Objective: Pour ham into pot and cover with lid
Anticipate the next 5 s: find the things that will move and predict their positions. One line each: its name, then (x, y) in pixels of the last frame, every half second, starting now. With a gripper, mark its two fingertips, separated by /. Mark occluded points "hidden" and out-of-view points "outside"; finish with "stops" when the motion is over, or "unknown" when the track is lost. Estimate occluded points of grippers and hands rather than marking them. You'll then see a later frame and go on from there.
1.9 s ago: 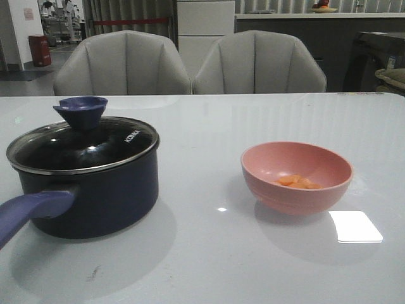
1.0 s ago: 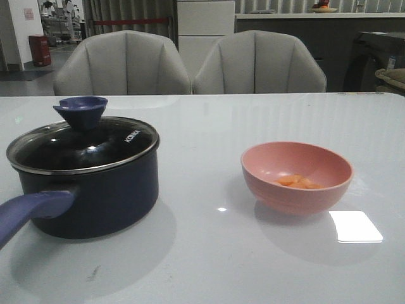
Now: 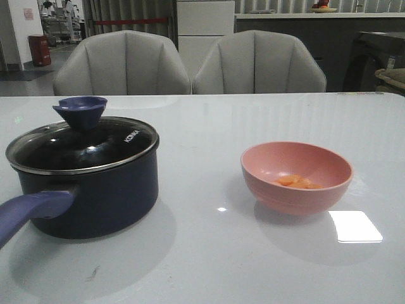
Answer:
glass lid with blue knob: (83, 140) (83, 140) (83, 140) (83, 140) (83, 140) (83, 140) (83, 140) (84, 140) (85, 139) (83, 123) (56, 98)
left gripper: outside outside outside outside (39, 82)/(113, 82) (48, 104)/(121, 105) (49, 124)/(122, 126) (56, 126)/(112, 127) (56, 125)/(112, 127) (53, 109)/(109, 111) (24, 81)/(81, 86)

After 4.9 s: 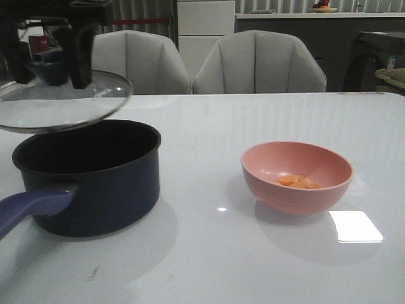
glass lid with blue knob: (56, 98) hidden (1, 196) stops

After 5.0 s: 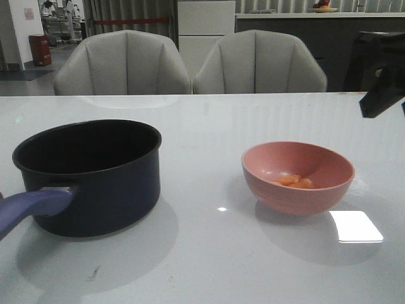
pink bowl: (297, 177) (297, 177) (295, 173) (226, 104) (148, 56) (91, 42) (84, 37) (86, 53) (77, 74) (90, 75) (176, 99)
orange ham slices: (298, 183) (298, 183) (296, 179) (228, 114) (151, 77) (98, 75) (90, 72) (97, 96) hidden hidden hidden
right gripper: (366, 115)/(404, 115) (333, 161)/(362, 162) (322, 177)/(338, 178) (255, 104)/(270, 107) (167, 43)/(186, 50) (98, 25)/(119, 34) (95, 43)/(110, 48) (101, 82)/(114, 87) (99, 108)/(113, 114) (97, 83)/(112, 86) (188, 98)/(203, 100)

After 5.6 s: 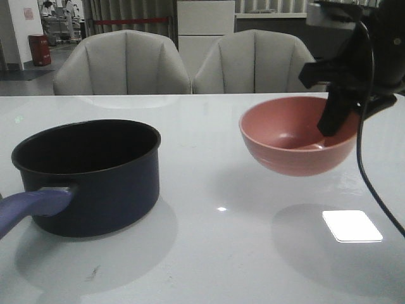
pink bowl: (299, 136) (309, 176) (310, 183) stops
right gripper: (324, 132)/(339, 133) (324, 170)/(358, 166) (342, 109)/(379, 106) outside outside outside outside outside outside outside outside

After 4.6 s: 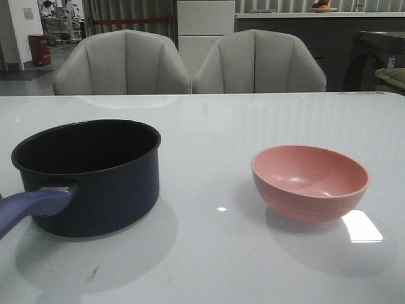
glass lid with blue knob: (1, 196) (1, 196) (1, 195) (1, 164) (12, 116) (56, 102) (88, 111) (86, 124) (82, 135) (82, 140) (83, 141)
left gripper: outside outside outside outside (0, 73)/(34, 81) (35, 77)/(74, 85) (65, 88)/(110, 96) (65, 101)/(109, 110) (63, 112)/(107, 121) (58, 100)/(106, 108) (46, 64)/(99, 70)

